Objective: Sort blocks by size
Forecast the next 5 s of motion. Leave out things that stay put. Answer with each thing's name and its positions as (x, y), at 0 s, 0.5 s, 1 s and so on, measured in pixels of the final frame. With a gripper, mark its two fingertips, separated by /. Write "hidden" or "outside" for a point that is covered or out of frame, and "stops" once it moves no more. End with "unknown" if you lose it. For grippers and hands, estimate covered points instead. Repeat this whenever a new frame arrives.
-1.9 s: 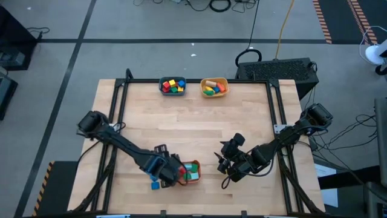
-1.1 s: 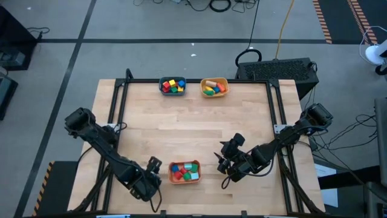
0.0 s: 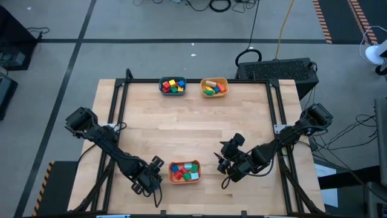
robot's left gripper: (158, 174)/(153, 180) (157, 174)/(153, 180) (163, 170)/(161, 176) (179, 165)/(178, 171) (184, 171)/(182, 177) (185, 166)/(183, 176) (178, 167)/(177, 178) (160, 182)/(161, 193) (156, 181)/(156, 192) (155, 181)/(156, 191) (157, 179)/(158, 185)

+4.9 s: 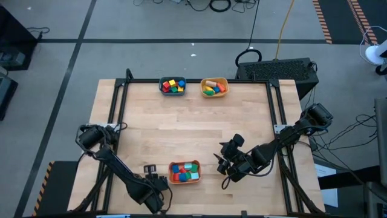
robot's left gripper: (158, 179)/(158, 185) (160, 169)/(161, 175) (181, 164)/(181, 170) (181, 167)/(181, 175) (182, 165)/(182, 174) (185, 148)/(184, 158) (177, 127)/(177, 133) (168, 123)/(168, 124) (159, 123)/(159, 123) (155, 123)/(155, 123) (155, 125)/(155, 126)
robot's right gripper: (214, 153)/(219, 144) (214, 153)/(219, 144) (214, 153)/(219, 144) (214, 153)/(219, 144) (214, 151)/(219, 142) (209, 144)/(212, 139) (199, 126)/(199, 126) (207, 121)/(207, 121) (224, 119)/(224, 119) (237, 118)/(237, 118) (241, 118)/(241, 118)

